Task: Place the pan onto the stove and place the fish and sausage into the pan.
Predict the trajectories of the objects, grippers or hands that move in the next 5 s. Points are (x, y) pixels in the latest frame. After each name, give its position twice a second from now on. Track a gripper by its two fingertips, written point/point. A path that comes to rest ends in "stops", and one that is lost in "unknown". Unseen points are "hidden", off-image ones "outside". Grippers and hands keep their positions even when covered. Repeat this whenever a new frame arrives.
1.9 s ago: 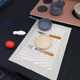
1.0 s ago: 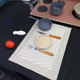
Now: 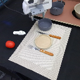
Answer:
gray long-handled pan: (44, 24) (44, 24) (44, 24) (44, 24) (45, 24) (45, 24) (47, 23) (51, 18) (48, 12) (41, 7) (39, 3)
robot gripper: (33, 20)/(43, 18) (33, 24)/(44, 21) (34, 26)/(44, 23) (34, 28)/(43, 25) (36, 27)/(41, 25) (37, 26)/(40, 25) (40, 24)/(41, 24) (43, 19)/(44, 19) (40, 13)/(41, 13) (33, 8)/(35, 7) (31, 4)/(33, 3)

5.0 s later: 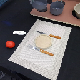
gray long-handled pan: (39, 3) (41, 2) (42, 3) (43, 5) (43, 6) stops
robot gripper: (31, 4)/(33, 3) (35, 3)/(36, 2) (36, 5)/(38, 4) (37, 7)/(39, 6) (37, 8)/(39, 7) (37, 7)/(41, 5) (35, 5)/(42, 2) (31, 3)/(39, 0) (27, 8)/(37, 4) (22, 16)/(32, 9) (17, 23)/(26, 15)

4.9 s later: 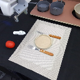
white toy fish: (19, 33) (19, 33) (19, 33) (19, 33) (19, 33) (19, 33) (19, 33) (21, 30) (24, 20) (30, 3) hidden
robot gripper: (17, 22)/(26, 14) (18, 30)/(23, 21) (19, 31)/(23, 22) (19, 33)/(22, 24) (19, 35)/(21, 26) (19, 37)/(20, 29) (19, 35)/(20, 32) (21, 32)/(21, 29) (24, 23)/(25, 19) (30, 6)/(30, 2) outside

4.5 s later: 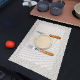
white toy fish: (30, 3) hidden hidden hidden hidden (45, 5) (44, 6) stops
robot gripper: (30, 6)/(30, 2) outside outside outside outside (46, 6)/(46, 3) (46, 6)/(46, 1) outside outside outside (32, 12)/(36, 4)

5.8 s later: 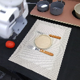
red oval toy sausage: (10, 44) (10, 44) (10, 44) (10, 44) (10, 44) (10, 44) (10, 44) (11, 44) (14, 40) (19, 25) (23, 10)
robot gripper: (14, 39)/(21, 27) (7, 47)/(15, 36) (4, 47)/(13, 38) (4, 48)/(12, 38) (6, 48)/(12, 38) (8, 48)/(14, 39) (8, 49)/(14, 40) (9, 47)/(13, 41) (13, 43)/(16, 37) (17, 29)/(21, 22) (21, 15)/(24, 7)

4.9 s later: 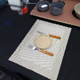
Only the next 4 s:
red oval toy sausage: (23, 10) hidden hidden hidden hidden (43, 1) (44, 2) (44, 3) (43, 3)
robot gripper: (21, 15)/(24, 7) outside outside outside outside (43, 2)/(43, 0) (44, 3)/(44, 0) outside outside

